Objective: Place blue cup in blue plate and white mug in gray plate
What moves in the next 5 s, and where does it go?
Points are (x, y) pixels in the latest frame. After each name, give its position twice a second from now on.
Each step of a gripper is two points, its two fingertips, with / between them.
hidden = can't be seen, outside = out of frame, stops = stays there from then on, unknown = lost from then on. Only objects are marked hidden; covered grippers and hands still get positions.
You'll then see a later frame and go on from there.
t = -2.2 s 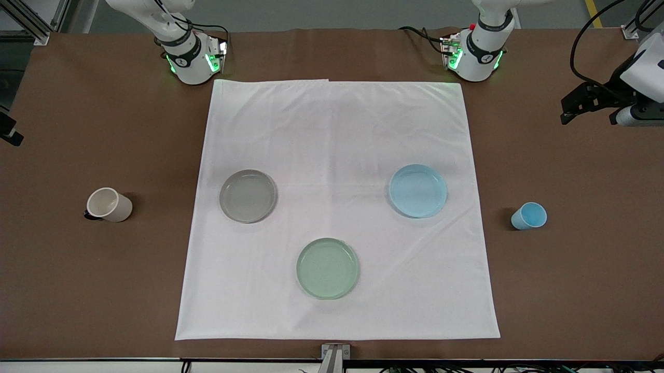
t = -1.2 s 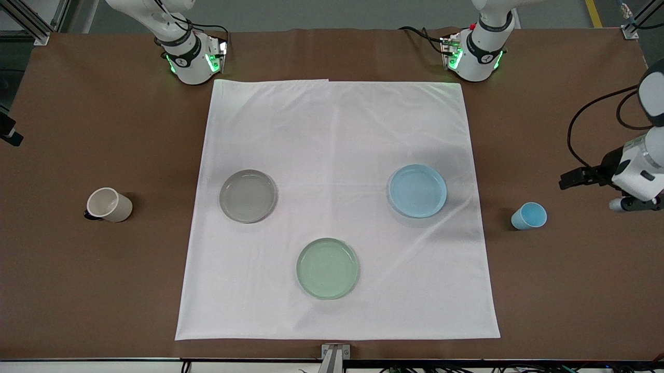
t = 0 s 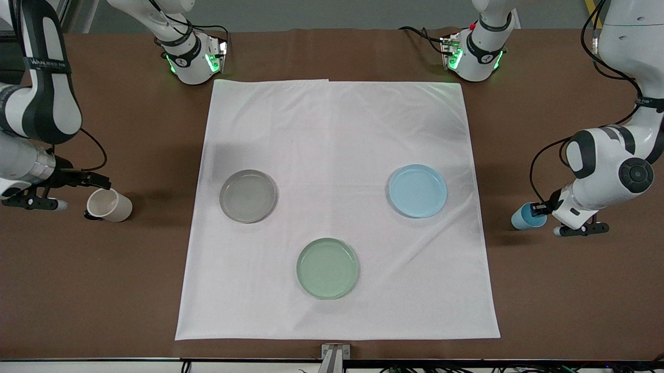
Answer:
blue cup: (529, 216) (527, 214) (529, 216) (501, 211) (444, 194) (432, 190) (428, 187) stops
robot's left gripper: (532, 214)/(543, 213) (536, 214)/(537, 214) (538, 216)/(539, 216) (511, 212)/(512, 212) (452, 195)/(453, 194) (431, 182)/(432, 182) (431, 183)/(433, 183) (423, 191)/(442, 185) (444, 205)/(472, 195) (470, 214)/(501, 207) (491, 217)/(524, 211)
robot's right gripper: (77, 184)/(107, 186) (91, 198)/(119, 198) (88, 202)/(116, 201) (55, 203)/(85, 204) (42, 216)/(63, 229) (48, 222)/(63, 239) (65, 211)/(78, 228) (75, 206)/(85, 220) (81, 205)/(89, 216) (86, 206)/(92, 214) (89, 209)/(92, 213)

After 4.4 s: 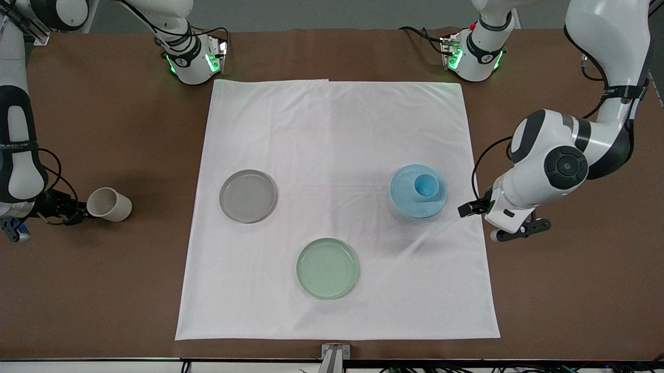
white mug with black handle: (108, 205) (112, 202) (115, 199) (137, 189) (172, 173) hidden (225, 197) (242, 197) stops
robot's left gripper: (465, 213)/(495, 205) (479, 217)/(511, 210) (546, 209)/(585, 204) (588, 169)/(636, 164) (572, 127)/(615, 122) (548, 116)/(590, 113) (547, 118)/(589, 115) (544, 122)/(587, 120) (545, 123)/(587, 120) (543, 126)/(585, 124) (543, 128)/(585, 126)
robot's right gripper: (84, 206)/(91, 214) (89, 209)/(92, 212) (98, 209)/(101, 213) (111, 211)/(117, 213) (172, 196)/(179, 193) (231, 196)/(236, 191) (244, 207)/(245, 201) (262, 202)/(263, 196) (262, 201)/(262, 195) (261, 200)/(262, 194) (257, 205)/(260, 186)

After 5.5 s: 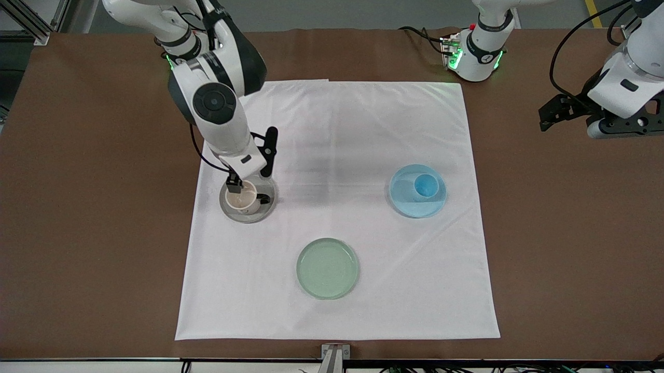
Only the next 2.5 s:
robot's right gripper: (239, 186)/(244, 155) (142, 149)/(160, 116) (45, 153)/(82, 124) (27, 158)/(77, 149) outside/(43, 173) (3, 164)/(46, 166)

